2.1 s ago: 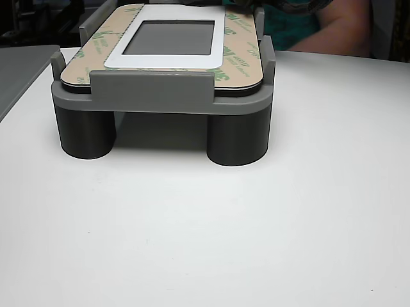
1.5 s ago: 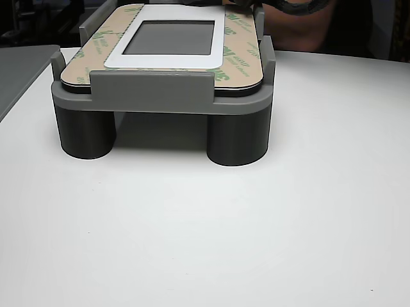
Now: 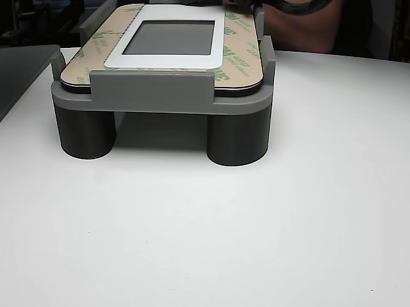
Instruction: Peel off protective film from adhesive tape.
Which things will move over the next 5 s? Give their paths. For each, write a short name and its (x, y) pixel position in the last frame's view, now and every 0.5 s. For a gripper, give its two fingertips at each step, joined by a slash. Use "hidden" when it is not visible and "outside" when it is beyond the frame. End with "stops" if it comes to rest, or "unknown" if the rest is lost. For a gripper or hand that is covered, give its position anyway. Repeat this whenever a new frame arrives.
left gripper: outside outside outside outside outside outside (165, 10)/(170, 3) (164, 12)/(168, 5) (161, 15)/(166, 8) stops

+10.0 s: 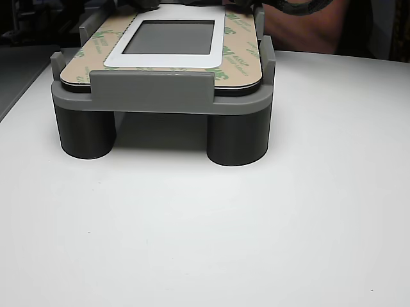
left gripper: (156, 8)/(160, 1) (154, 7)/(159, 1) (153, 6)/(158, 1) (152, 6)/(157, 1) (152, 7)/(156, 1) (155, 8)/(160, 1) (154, 7)/(158, 1) (153, 7)/(157, 1) (151, 6)/(155, 1) (147, 3)/(152, 0) (146, 5)/(151, 1)

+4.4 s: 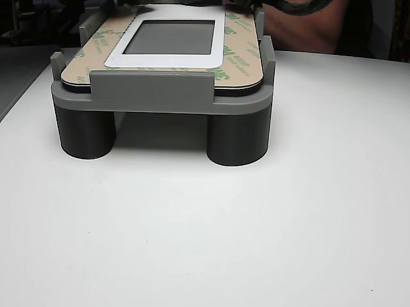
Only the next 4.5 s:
left gripper: (147, 3)/(152, 0) (146, 4)/(151, 1) (146, 6)/(151, 1) (149, 8)/(154, 2) (153, 9)/(158, 3) (156, 10)/(161, 3) outside outside outside outside

